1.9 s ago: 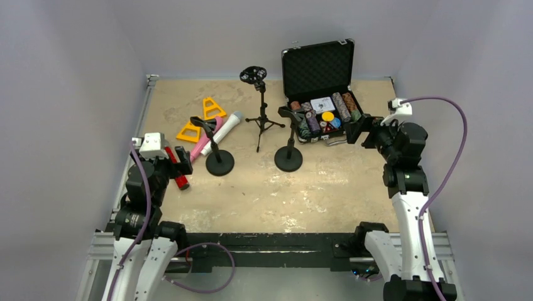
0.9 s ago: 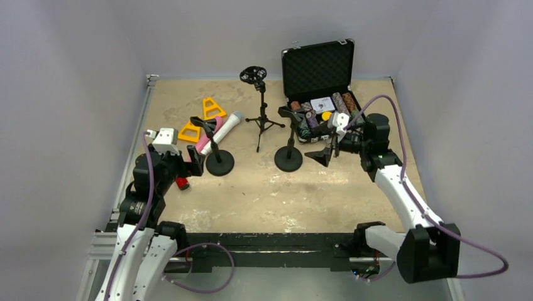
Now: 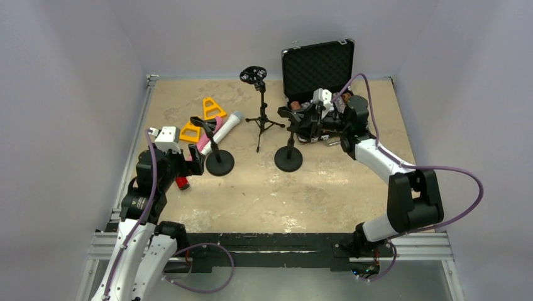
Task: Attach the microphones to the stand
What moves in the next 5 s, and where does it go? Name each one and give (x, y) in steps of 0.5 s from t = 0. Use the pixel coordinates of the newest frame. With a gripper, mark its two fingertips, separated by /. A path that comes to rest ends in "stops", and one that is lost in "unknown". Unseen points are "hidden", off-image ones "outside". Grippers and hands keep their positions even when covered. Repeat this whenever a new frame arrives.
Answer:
red glitter microphone: (172, 165) (172, 165) (172, 165) (172, 165) (172, 165) (172, 165) (172, 165) (173, 164) (173, 164) (163, 155) (184, 132)
black round-base microphone stand: (289, 142) (297, 154) (302, 158) stops
robot's left gripper: (179, 155)/(204, 156) (179, 155)/(204, 156) (179, 154)/(204, 156) (171, 158)/(196, 155) (159, 158)/(181, 146) (159, 158)/(179, 147) (166, 165)/(179, 158) (168, 160)/(176, 157) (168, 161)/(176, 157) (158, 152)/(167, 147) (163, 124)/(175, 124)
robot's right gripper: (287, 128)/(289, 119) (293, 137)/(293, 132) (302, 152)/(302, 138) (316, 151)/(323, 129) (325, 152)/(339, 130) (329, 151)/(344, 131) (331, 151)/(346, 131) (333, 151)/(349, 131) (334, 151)/(350, 131) (335, 155)/(349, 133) (338, 156)/(350, 126)

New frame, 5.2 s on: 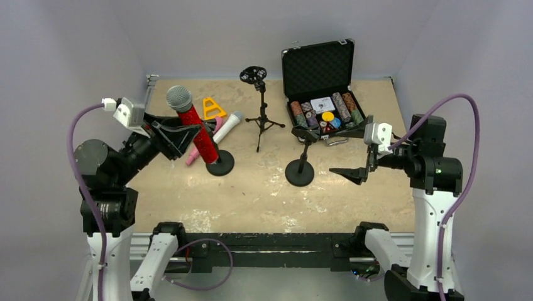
red glitter microphone: (193, 124) (254, 131) (302, 127) (306, 122) (305, 126) (267, 144) (245, 164) (230, 181) (247, 166) (267, 148) (284, 134)
black round-base microphone stand: (302, 158) (302, 158) (302, 158) (302, 158) (302, 158) (302, 158) (302, 158) (302, 158) (302, 162) (301, 168) (301, 172)
robot's left gripper: (190, 117)/(199, 123) (256, 123)/(259, 134) (304, 119)/(309, 129) (307, 113)/(313, 124) (313, 112)/(319, 124) (282, 130)/(287, 141) (242, 166)/(246, 178) (239, 170)/(243, 182) (241, 170)/(245, 182) (273, 146)/(278, 157) (293, 122)/(299, 134)
robot's right gripper: (330, 167)/(337, 134) (315, 172)/(310, 139) (307, 158)/(304, 132) (303, 153)/(301, 144) (303, 156)/(301, 146) (310, 167)/(311, 135) (310, 142)/(313, 112) (308, 144)/(309, 120) (307, 140)/(307, 134) (308, 151)/(307, 142) (307, 158)/(306, 147)

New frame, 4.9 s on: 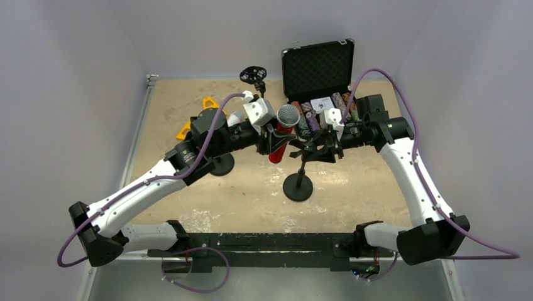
red glitter microphone: (283, 133) (286, 136) (289, 139) (292, 141) (292, 141) (294, 141) (296, 140) (298, 141) stops
robot's left gripper: (290, 123)/(295, 134) (299, 123)/(304, 135) (297, 131)/(302, 142) (299, 130)/(304, 141) (300, 130)/(305, 141) (301, 131)/(306, 141) (305, 129)/(309, 140) (306, 131)/(310, 142) stops
robot's right gripper: (307, 157)/(306, 147) (307, 159)/(305, 148) (305, 159)/(304, 149) (305, 164)/(303, 147) (307, 165)/(305, 149) (309, 162)/(308, 151) (309, 163)/(308, 151) (315, 163)/(313, 144) (315, 158)/(315, 151) (312, 158)/(311, 150) (310, 169)/(307, 147)

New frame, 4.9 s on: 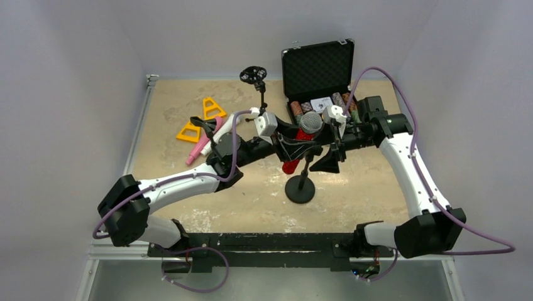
red glitter microphone: (302, 141) (302, 145) (302, 146) (301, 146) (301, 146) (301, 146) (310, 139) (337, 123) (365, 111) (393, 99) (409, 104)
black round-base microphone stand: (303, 175) (303, 175) (303, 175) (303, 175) (303, 175) (303, 175) (311, 170) (334, 158) (357, 151) (380, 143) (389, 146)
robot's left gripper: (311, 131)/(315, 141) (296, 125)/(308, 150) (250, 140)/(264, 165) (218, 162)/(235, 186) (213, 167)/(231, 189) stops
robot's right gripper: (310, 169)/(307, 147) (310, 169)/(308, 146) (314, 169)/(311, 143) (314, 175)/(314, 151) (308, 173)/(306, 154) (304, 167)/(303, 161) (308, 164)/(307, 159) (339, 146)/(341, 141) (379, 129)/(383, 126) (391, 124)/(396, 122) (392, 132)/(403, 127)

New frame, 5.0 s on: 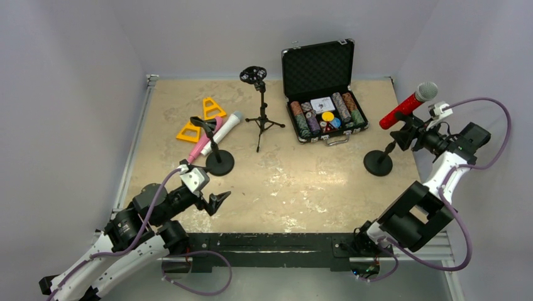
black round-base microphone stand: (214, 148) (214, 148) (214, 148) (214, 148) (214, 148) (214, 148) (214, 148) (214, 148) (214, 148) (217, 150) (240, 155)
robot's left gripper: (212, 169)/(230, 191) (211, 168)/(230, 191) (211, 168)/(229, 191) (210, 168)/(228, 191) (207, 167)/(227, 187) (187, 160)/(213, 167) (184, 128)/(214, 128) (186, 127)/(212, 112) (195, 127)/(204, 118) (198, 125)/(201, 121) (226, 135)/(230, 133)
robot's right gripper: (392, 132)/(404, 127) (393, 144)/(409, 136) (387, 163)/(404, 155) (367, 185)/(382, 172) (330, 193)/(336, 172) (313, 183)/(316, 161) stops

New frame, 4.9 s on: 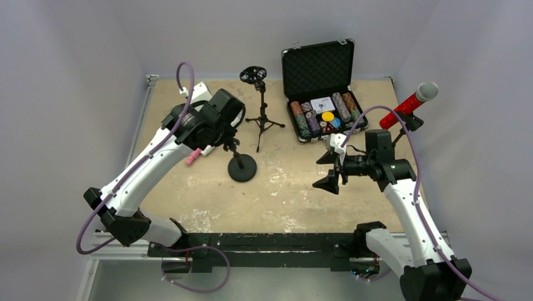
black round-base microphone stand: (237, 154) (258, 161) (261, 161) stops
robot's left gripper: (223, 135)/(227, 132) (248, 140)/(252, 138) (256, 141)/(264, 137) (247, 146)/(273, 135) (215, 154)/(240, 163) (202, 159)/(226, 170) (249, 167)/(254, 175) (252, 166)/(254, 168) (210, 156)/(227, 174) (203, 161)/(221, 177) (202, 161)/(221, 177)
robot's right gripper: (313, 184)/(317, 163) (313, 184)/(317, 162) (313, 184)/(317, 162) (313, 184)/(317, 162) (313, 191)/(314, 168) (314, 191)/(315, 168) (314, 192)/(315, 169) (313, 193)/(313, 169) (285, 152)/(288, 127) (245, 125)/(261, 109) (248, 137)/(255, 131)

